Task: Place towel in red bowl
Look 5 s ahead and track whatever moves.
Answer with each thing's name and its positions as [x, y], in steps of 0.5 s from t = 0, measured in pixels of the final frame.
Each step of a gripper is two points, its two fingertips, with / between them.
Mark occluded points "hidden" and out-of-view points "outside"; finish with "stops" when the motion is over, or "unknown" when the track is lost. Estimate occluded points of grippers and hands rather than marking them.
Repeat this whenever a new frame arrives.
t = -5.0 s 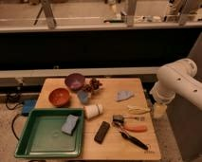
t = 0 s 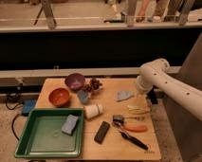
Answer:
robot's right gripper: [137, 104]/[132, 85] [134, 104]/[129, 86] [132, 104]/[127, 87] [130, 105]/[125, 88] [129, 106]/[124, 89] [128, 106]/[122, 89] [126, 102]/[123, 93] [124, 99]/[123, 96] [123, 94]/[123, 93] [121, 97]/[118, 90] [118, 97]/[114, 87]

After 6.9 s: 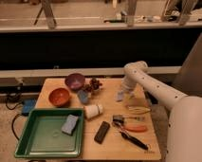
small blue-gray towel: [124, 96] [124, 96] [124, 96] [124, 96] [124, 96] [124, 96] [124, 96] [124, 94] [123, 90] [120, 88] [115, 86]
robot's right gripper: [124, 102]/[118, 90] [122, 99]/[120, 93] [126, 99]/[123, 91] [128, 103]/[123, 87] [126, 102]/[122, 86] [123, 100]/[120, 90] [122, 96]/[121, 94] [122, 91]/[122, 90] [121, 89]/[121, 88] [118, 86]/[118, 85] [114, 85]/[114, 83]

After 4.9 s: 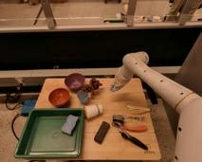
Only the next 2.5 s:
small blue-gray towel: [116, 86] [110, 86] [104, 85] [97, 85] [89, 85] [81, 86]
robot's right gripper: [115, 85]/[114, 84] [110, 83]/[110, 82] [104, 82]/[103, 81] [96, 81]/[95, 80] [91, 81]/[90, 80] [81, 81]/[80, 80]

